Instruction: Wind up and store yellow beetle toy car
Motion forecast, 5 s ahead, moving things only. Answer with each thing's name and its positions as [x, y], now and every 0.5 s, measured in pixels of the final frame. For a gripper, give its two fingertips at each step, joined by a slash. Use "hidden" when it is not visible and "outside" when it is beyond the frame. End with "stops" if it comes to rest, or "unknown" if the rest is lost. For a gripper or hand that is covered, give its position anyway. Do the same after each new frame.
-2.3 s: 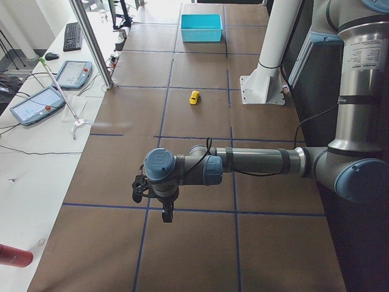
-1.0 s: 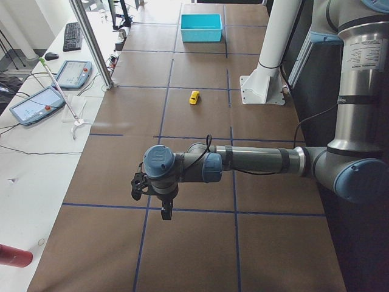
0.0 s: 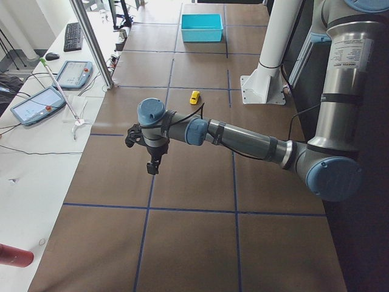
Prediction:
robot's left gripper: [157, 174]/[165, 155] [157, 144]/[169, 130] [158, 116]/[172, 106] [172, 89]/[185, 82] [185, 71]/[198, 64] [185, 66]/[198, 60] [185, 72]/[199, 71] [188, 78]/[202, 79] [188, 84]/[201, 86] [187, 89]/[201, 91] [189, 91]/[202, 93]

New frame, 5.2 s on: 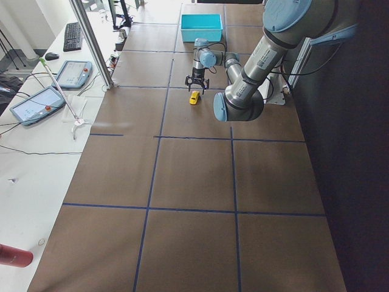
yellow beetle toy car: [194, 97] [192, 94] [190, 91] [189, 85] [189, 84] [190, 86] [191, 88] [191, 89] [191, 91] [191, 93] [191, 95]
robot's left gripper: [190, 91]/[203, 94] [192, 93]/[199, 95] [188, 86]/[195, 88] [185, 79]/[192, 80] [187, 78]/[194, 80] [188, 81]/[195, 82] [189, 82]/[196, 83] [189, 83]/[196, 84] [189, 85]/[196, 86] [188, 88]/[195, 89] [189, 90]/[196, 91]

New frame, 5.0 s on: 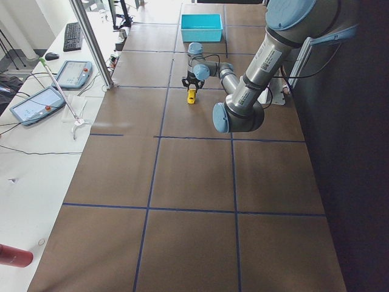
yellow beetle toy car: [191, 96] [192, 98] [192, 100] [193, 102] hidden hidden [200, 58] stops
robot's left gripper: [189, 91]/[196, 92] [189, 94]/[197, 95] [190, 96]/[197, 97] [190, 98]/[197, 99] [187, 96]/[200, 98] [185, 96]/[199, 98] [181, 95]/[195, 97] [173, 95]/[188, 96] [159, 103]/[175, 100] [145, 123]/[158, 114] [142, 146]/[154, 134]
robot's right gripper: [201, 1]/outside [201, 1]/outside [201, 1]/outside [201, 1]/outside [201, 1]/outside [201, 1]/outside [201, 1]/outside [201, 0]/outside outside outside [192, 3]/outside

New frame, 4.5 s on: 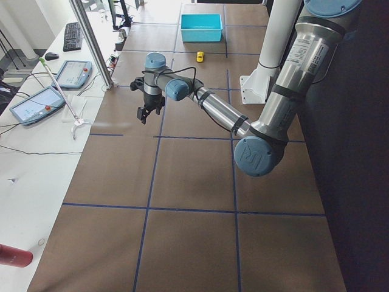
yellow beetle toy car: [200, 57] [200, 57] [200, 57] [200, 57] [200, 57] [200, 57] [200, 57] [199, 57] [198, 57] [197, 54] [197, 43]
robot's left gripper: [145, 124]/[158, 115] [143, 147]/[154, 135] [149, 175]/[157, 159] [154, 200]/[157, 179] [157, 206]/[159, 184] [158, 209]/[160, 188] stops
robot's right gripper: outside [192, 4]/outside [190, 14]/[182, 11] [196, 29]/[186, 26] [203, 39]/[192, 36] [208, 48]/[197, 46] [207, 51]/[195, 50] [204, 55]/[193, 54] [203, 56]/[193, 56] [200, 56]/[195, 56] [200, 45]/[195, 44]

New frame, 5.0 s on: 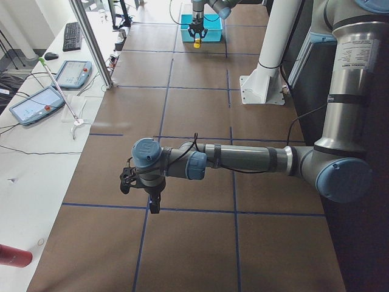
yellow beetle toy car: [197, 43] [201, 27] [203, 18] [201, 21] [200, 25] [200, 27] [200, 29] stops
robot's right gripper: [200, 44]/[195, 43] [202, 23]/[197, 23] [205, 17]/[200, 17] [201, 22]/[196, 22] [201, 25]/[197, 25] [203, 29]/[198, 29] [203, 30]/[198, 31] [203, 30]/[198, 31] [205, 29]/[196, 30] [205, 20]/[195, 19] [203, 5]/[195, 3]

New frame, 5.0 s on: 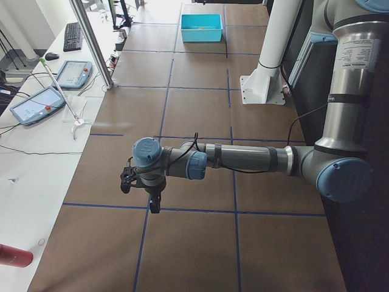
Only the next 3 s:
robot's right gripper: [203, 4]/[195, 2] outside outside stops

